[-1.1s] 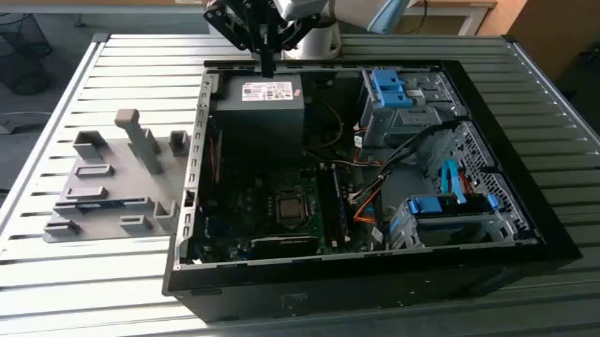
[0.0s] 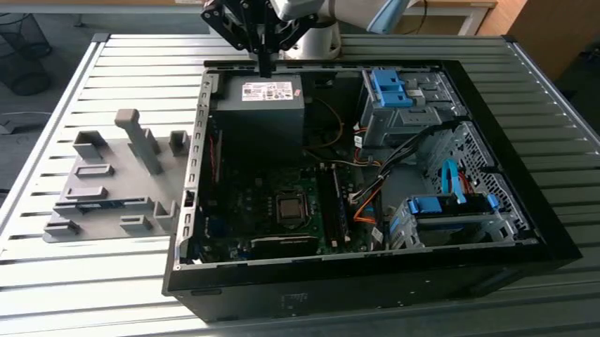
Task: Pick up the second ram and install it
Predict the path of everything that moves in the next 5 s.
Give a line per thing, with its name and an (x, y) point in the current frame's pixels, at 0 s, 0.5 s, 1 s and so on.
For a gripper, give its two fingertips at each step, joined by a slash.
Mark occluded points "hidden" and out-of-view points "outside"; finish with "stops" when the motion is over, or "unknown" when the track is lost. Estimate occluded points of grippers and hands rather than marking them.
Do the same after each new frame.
gripper: (267, 77)/(266, 77) (266, 77)/(265, 77) (264, 77)/(264, 77) (263, 77)/(262, 77) (262, 77)/(261, 77) (260, 77)/(260, 77) (259, 77)/(259, 77) (258, 77)/(257, 77) stops

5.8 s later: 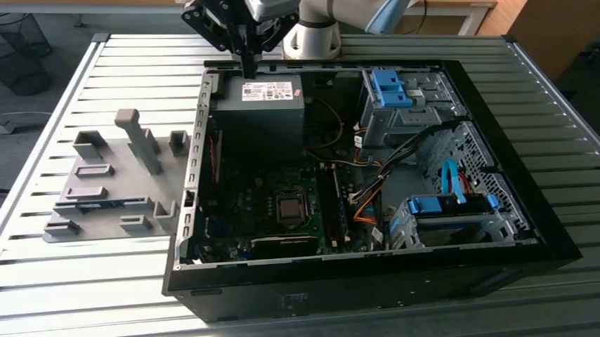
gripper: (251, 78)/(251, 78) (250, 78)/(250, 78) (249, 78)/(248, 78) (247, 78)/(247, 78) (245, 78)/(245, 78) (244, 78)/(243, 78) (242, 78)/(242, 78) (240, 78)/(240, 78) stops

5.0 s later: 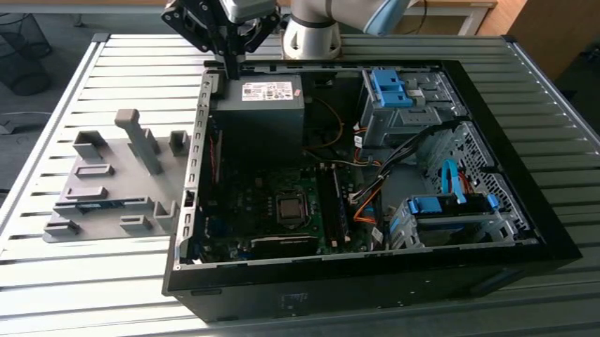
gripper: (236, 78)/(235, 78) (234, 78)/(234, 78) (233, 79)/(232, 79) (231, 79)/(230, 79) (228, 79)/(228, 79) (226, 79)/(226, 79) (224, 79)/(224, 79) (222, 79)/(221, 79) (220, 79)/(219, 79) stops

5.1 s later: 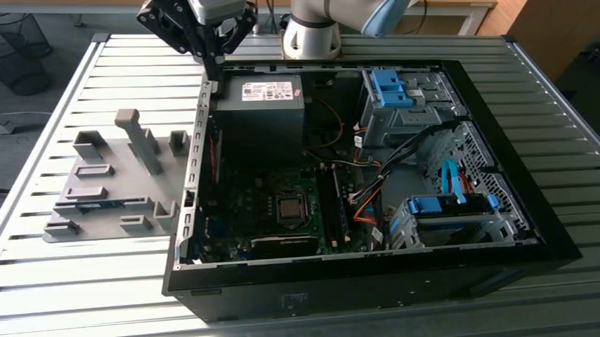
gripper: (217, 79)/(216, 79) (215, 79)/(214, 79) (213, 80)/(213, 80) (212, 80)/(211, 80) (210, 80)/(209, 80) (208, 80)/(208, 80) (206, 80)/(206, 80) (205, 80)/(204, 80) (203, 80)/(202, 80) (200, 80)/(199, 80) (197, 81)/(196, 81)

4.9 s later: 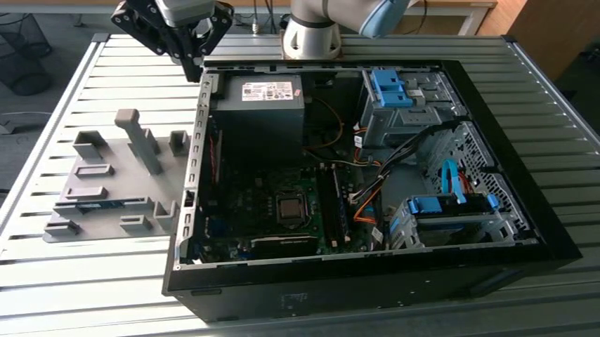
gripper: (197, 80)/(197, 80) (194, 81)/(194, 81) (192, 81)/(192, 81) (191, 81)/(190, 81) (190, 81)/(190, 81) (190, 81)/(190, 81) (189, 81)/(188, 81) (187, 81)/(187, 81) (186, 81)/(185, 81) stops

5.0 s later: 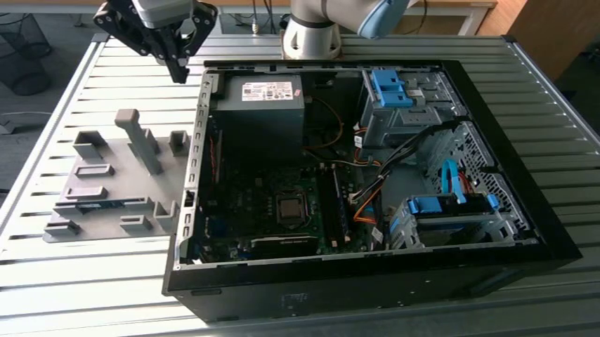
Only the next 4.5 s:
gripper: (182, 81)/(182, 81) (181, 81)/(181, 81) (179, 82)/(179, 82) (178, 82)/(177, 82) (176, 82)/(176, 82) (175, 82)/(174, 82) (173, 82)/(173, 82) (172, 82)/(171, 82) stops

